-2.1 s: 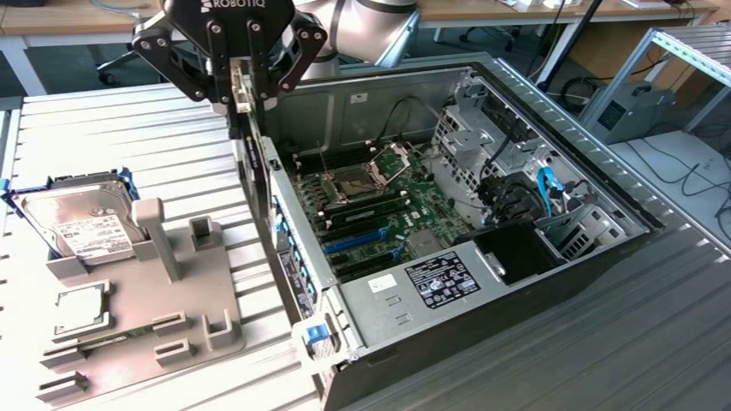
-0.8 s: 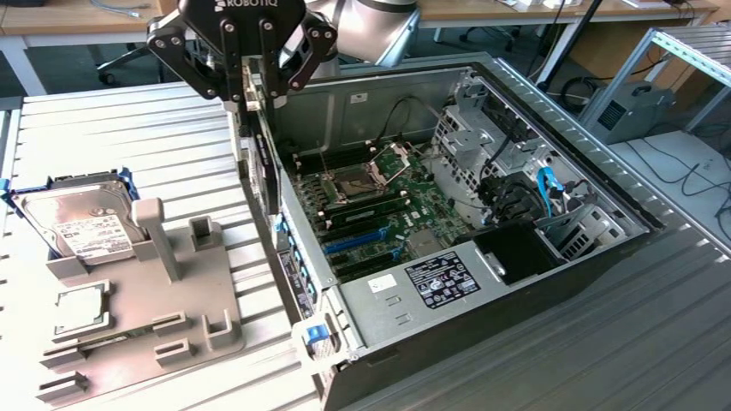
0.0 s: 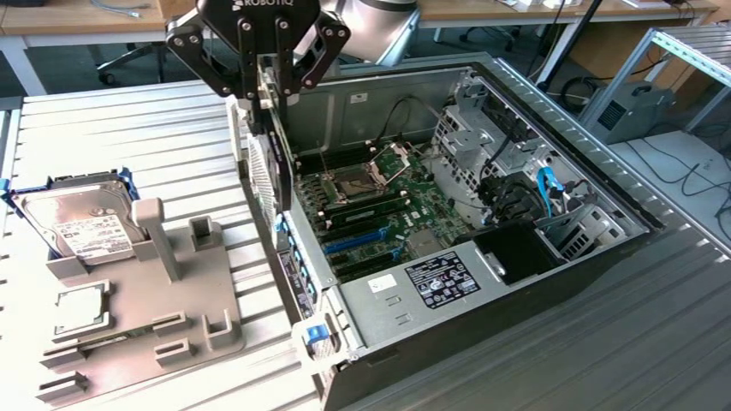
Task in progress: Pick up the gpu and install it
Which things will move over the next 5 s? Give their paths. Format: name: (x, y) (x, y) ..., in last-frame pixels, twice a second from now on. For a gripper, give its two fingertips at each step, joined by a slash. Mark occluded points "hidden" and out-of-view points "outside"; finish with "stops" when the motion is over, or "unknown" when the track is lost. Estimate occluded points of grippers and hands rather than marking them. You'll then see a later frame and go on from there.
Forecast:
graphics card: (272, 140) (277, 139) (281, 138) (284, 138) (287, 138) (290, 137) (293, 137) (295, 137) (297, 137) (303, 136) (315, 137)
gripper: (279, 126)/(261, 129) (284, 125)/(267, 127) (288, 124)/(271, 127) (291, 124)/(273, 126) (294, 123)/(276, 126) (296, 123)/(279, 125) (299, 122)/(282, 125) (301, 122)/(284, 124) (303, 122)/(286, 124) (309, 121)/(292, 123) (315, 120)/(298, 123)

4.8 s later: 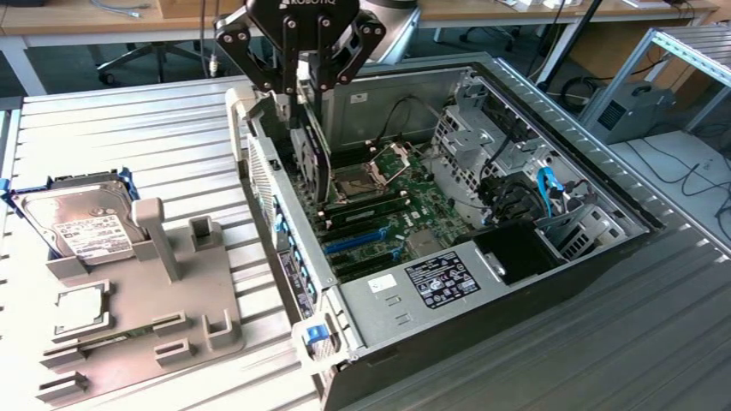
graphics card: (307, 136) (327, 138) (330, 140) (333, 141) (334, 141) (337, 142) (339, 142) (342, 142) (345, 143) stops
gripper: (312, 121)/(295, 123) (330, 121)/(314, 123) (337, 125)/(321, 128) (338, 127)/(323, 129) (340, 127)/(325, 129) (343, 128)/(327, 130) (345, 128)/(330, 130) (348, 128)/(333, 130) (351, 128)/(336, 130) stops

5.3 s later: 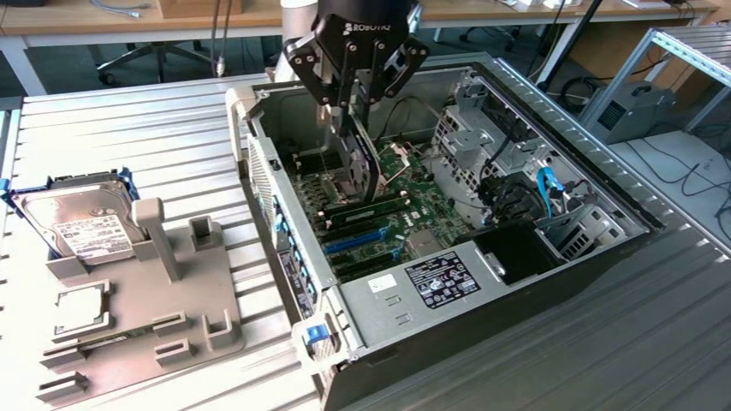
graphics card: (351, 144) (352, 144) (355, 144) (357, 144) (359, 145) (361, 145) (363, 145) (364, 145) (366, 145) stops
gripper: (358, 129)/(343, 131) (360, 129)/(346, 131) (363, 129)/(349, 131) (365, 130)/(351, 132) (366, 130)/(352, 132) (368, 131)/(355, 133) (370, 131)/(356, 133) (372, 131)/(359, 133) (374, 132)/(361, 134) stops

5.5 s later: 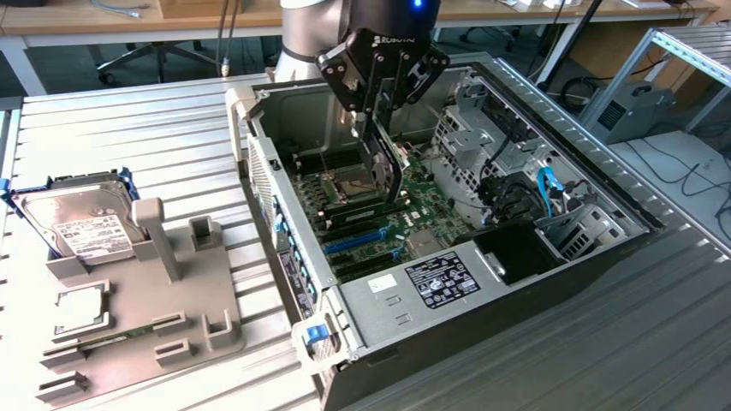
graphics card: (372, 146) (375, 146) (379, 147) (384, 147) (385, 148) (386, 148) (388, 148) (388, 148) (390, 148) stops
gripper: (380, 133)/(366, 135) (381, 133)/(368, 136) (386, 133)/(373, 135) (391, 133)/(378, 135) (393, 134)/(380, 136) (394, 136)/(382, 138) (395, 137)/(383, 139) (396, 138)/(384, 139) (399, 138)/(387, 140) (402, 138)/(390, 140) (405, 139)/(393, 141)

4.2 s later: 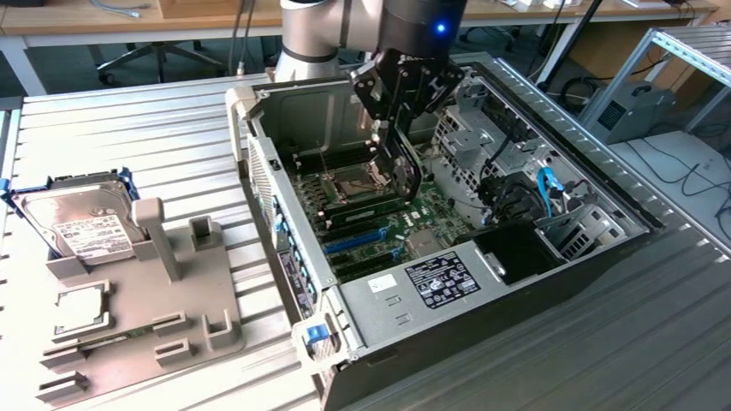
graphics card: (391, 148) (393, 148) (398, 148) (404, 148) stops
gripper: (400, 138)/(388, 140) (403, 138)/(391, 140) (407, 139)/(395, 141) (413, 140)/(401, 142) (419, 141)/(408, 143) stops

